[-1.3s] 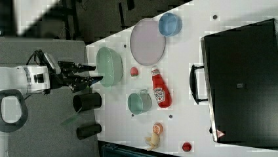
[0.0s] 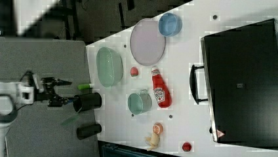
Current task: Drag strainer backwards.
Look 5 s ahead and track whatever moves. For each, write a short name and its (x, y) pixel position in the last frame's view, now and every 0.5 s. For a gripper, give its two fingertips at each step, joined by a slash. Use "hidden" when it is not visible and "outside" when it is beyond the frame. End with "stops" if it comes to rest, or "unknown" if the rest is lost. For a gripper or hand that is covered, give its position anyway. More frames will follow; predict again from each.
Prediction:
green oval strainer: (109, 67) (109, 67) (110, 68) (110, 69) (110, 70) (110, 73) (111, 79) (112, 85) (112, 92) (113, 99) (114, 104)
black robot gripper: (72, 83)/(78, 98) (85, 75)/(88, 90) (96, 73)/(97, 87) (106, 72)/(106, 86) (113, 73)/(112, 87) (114, 77)/(112, 91) (115, 82)/(114, 96) (116, 87)/(115, 102) (116, 95)/(115, 110) (117, 103)/(115, 117) (116, 109)/(115, 123)

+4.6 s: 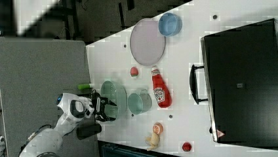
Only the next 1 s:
green oval strainer: (113, 101) (114, 106) (114, 111)
black robot gripper: (117, 105)/(116, 119) (116, 110)/(115, 124) (115, 115)/(114, 129)

